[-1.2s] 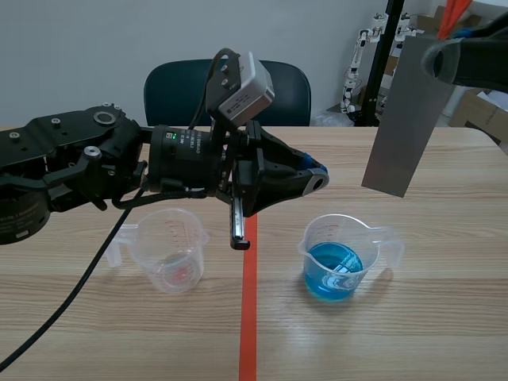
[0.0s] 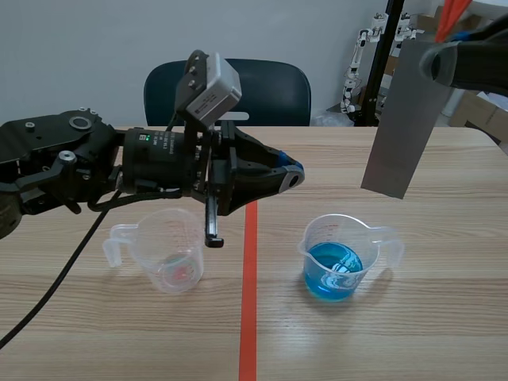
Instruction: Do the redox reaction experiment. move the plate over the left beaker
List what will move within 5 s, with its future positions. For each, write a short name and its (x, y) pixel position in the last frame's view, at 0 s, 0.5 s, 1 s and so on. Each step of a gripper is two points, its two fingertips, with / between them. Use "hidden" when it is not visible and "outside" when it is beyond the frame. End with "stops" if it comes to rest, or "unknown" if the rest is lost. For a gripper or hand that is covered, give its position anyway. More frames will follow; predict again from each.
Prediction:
gray metal plate: (408, 115) (358, 121) (295, 127) (214, 125) (142, 113) (108, 110) (107, 113) (112, 118) (115, 121) stops
robot's left gripper: (296, 177)/(296, 177) (154, 161)/(154, 161) (27, 222)/(27, 222) outside outside (21, 379)/outside outside outside stops
robot's right gripper: (435, 59)/(435, 58) (385, 66)/(385, 66) (305, 70)/(305, 70) (214, 61)/(214, 60) (129, 55)/(129, 55) (90, 48)/(91, 48) (93, 54)/(93, 53) (97, 62)/(98, 61) stops

